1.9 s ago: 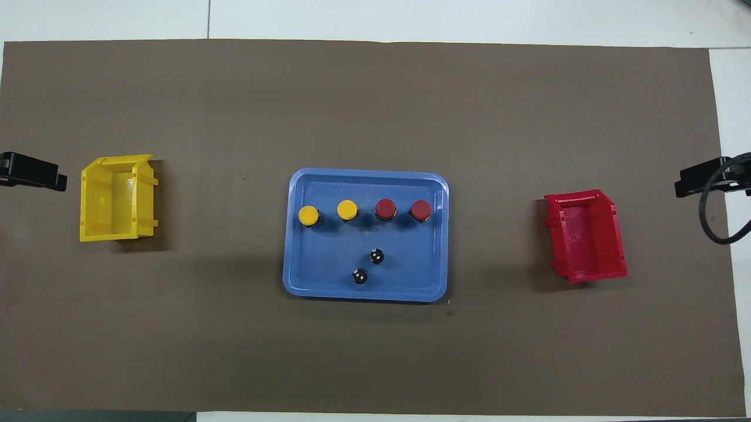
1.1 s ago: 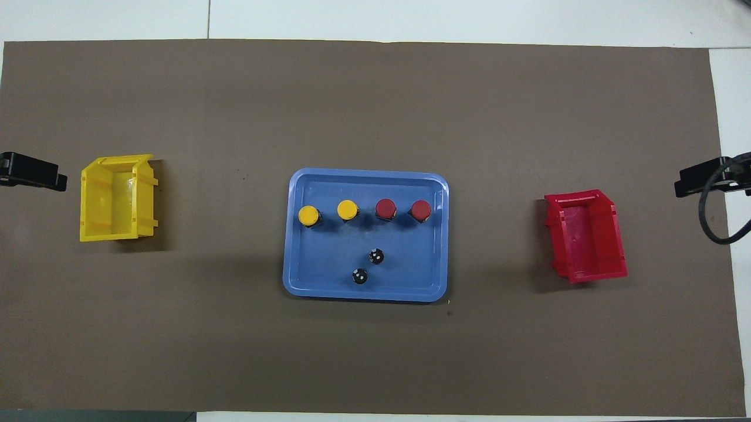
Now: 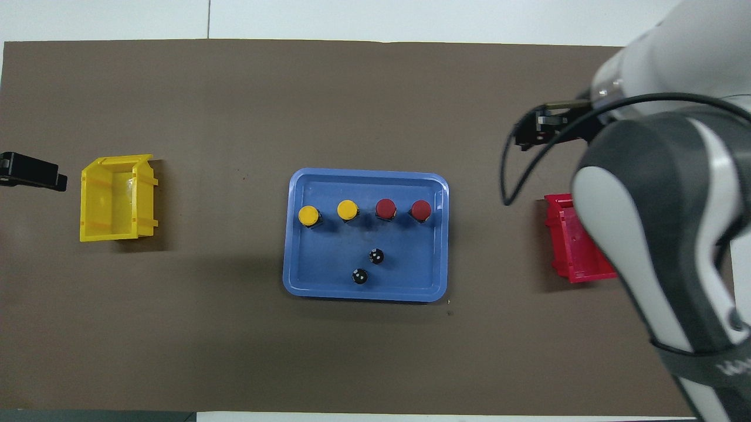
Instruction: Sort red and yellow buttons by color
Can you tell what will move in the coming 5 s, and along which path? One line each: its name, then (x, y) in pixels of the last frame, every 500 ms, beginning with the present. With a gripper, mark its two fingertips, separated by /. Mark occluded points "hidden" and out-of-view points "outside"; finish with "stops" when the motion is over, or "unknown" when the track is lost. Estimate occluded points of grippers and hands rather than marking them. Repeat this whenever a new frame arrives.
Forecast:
red button: (420, 211) hidden (420, 211) hidden hidden hidden (594, 220) (594, 231) (590, 242) (586, 248) (586, 250)
yellow button: (309, 216) (309, 216) (309, 216) (309, 216) (309, 216) (309, 216) (309, 216) (309, 216) (309, 216) (283, 200) (148, 172)
robot's left gripper: (58, 182)/outside (62, 190)/outside (59, 192)/outside (57, 192)/outside (57, 191)/outside (159, 169)/(100, 175) (299, 195)/(260, 201) (320, 208)/(285, 214) (320, 211)/(293, 216) (311, 203)/(292, 208) (151, 159)/(128, 165)
robot's right gripper: (583, 140)/(522, 142) (439, 173)/(391, 174) (438, 188)/(400, 190) (441, 204)/(406, 206) (434, 208)/(411, 209) (493, 181)/(471, 184) (611, 213)/(589, 218) (609, 230)/(589, 237) (606, 235)/(588, 242) (595, 244)/(577, 251) (600, 242)/(575, 251)

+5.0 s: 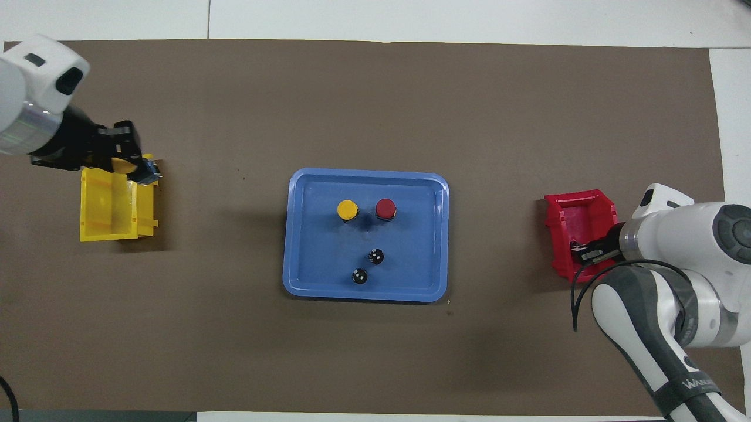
red button: (385, 209) (385, 209) (385, 209) hidden hidden hidden (437, 189) (539, 194) (588, 206) (581, 214) (578, 217)
yellow button: (135, 170) (75, 182) (105, 200) (110, 207) (113, 210) (114, 211) (114, 211) (114, 211) hidden (114, 211) (114, 211)
robot's left gripper: (137, 159)/(113, 165) (72, 176)/(49, 179) (105, 195)/(85, 197) (116, 204)/(96, 205) (116, 207)/(96, 209) (108, 195)/(74, 197) (93, 182)/(38, 178) (67, 178)/(2, 174) (224, 166)/(172, 170) (341, 195)/(296, 198) (359, 203)/(318, 207)
robot's right gripper: (601, 241)/(577, 250) (560, 188)/(526, 195) (410, 175)/(378, 176) (406, 188)/(376, 188) (402, 201)/(373, 202) (402, 206)/(377, 207) (412, 199)/(392, 200) (571, 178)/(548, 182) (614, 194)/(594, 199) (599, 205)/(580, 210) (589, 211)/(570, 216)

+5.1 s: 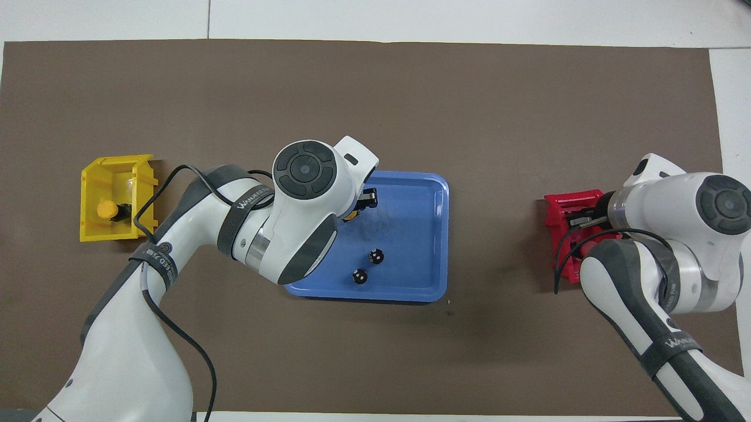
yellow button: (347, 210) hidden (337, 197) (205, 158) (120, 168) (116, 173) (114, 177) stops
robot's left gripper: (359, 203)/(323, 208) (359, 205)/(331, 209) (346, 193)/(327, 197) (201, 149)/(180, 153) (124, 160)/(104, 160) (113, 168)/(94, 164) (111, 172)/(92, 168) (119, 179)/(101, 175) (122, 179)/(97, 174) (118, 171)/(81, 164) (104, 156)/(52, 149)
robot's right gripper: (589, 211)/(570, 216) (609, 206)/(577, 215) (690, 193)/(633, 207) (729, 197)/(665, 205) (730, 194)/(665, 201) (730, 191)/(665, 199) (735, 188)/(670, 195) (719, 185)/(657, 193) stops

